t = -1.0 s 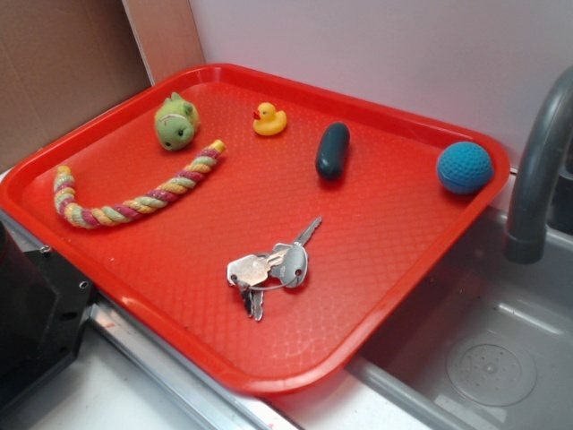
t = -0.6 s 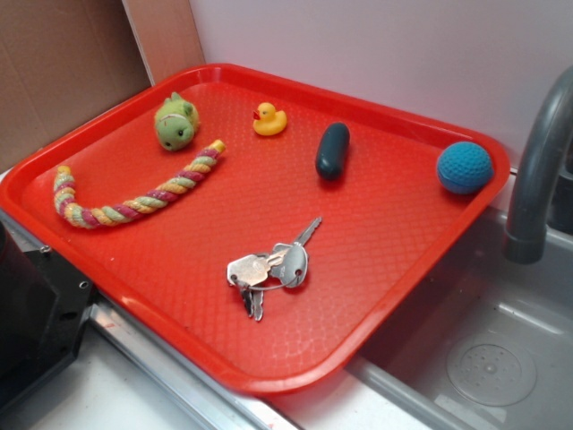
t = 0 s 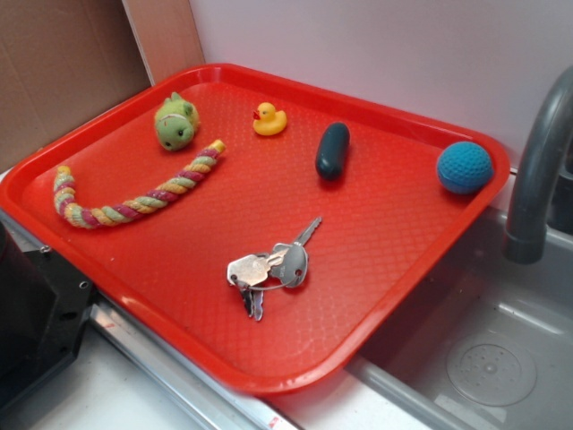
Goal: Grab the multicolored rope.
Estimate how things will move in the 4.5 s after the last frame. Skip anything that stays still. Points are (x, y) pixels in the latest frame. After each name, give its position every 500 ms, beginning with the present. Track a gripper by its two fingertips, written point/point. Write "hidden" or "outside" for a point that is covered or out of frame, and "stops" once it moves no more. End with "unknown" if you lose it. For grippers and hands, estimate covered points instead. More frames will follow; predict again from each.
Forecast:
multicolored rope: (134, 207) (134, 207) (134, 207) (134, 207) (134, 207) (134, 207) (134, 207) (136, 208) (134, 208) (129, 127)
black robot gripper: outside (120, 116)/(178, 147) (139, 120)/(194, 149) (158, 133)/(211, 164) (178, 146)/(227, 180) (158, 167)/(207, 200) (157, 168)/(201, 198) (165, 182)/(194, 201) (164, 183)/(190, 200) (136, 102)/(167, 118)

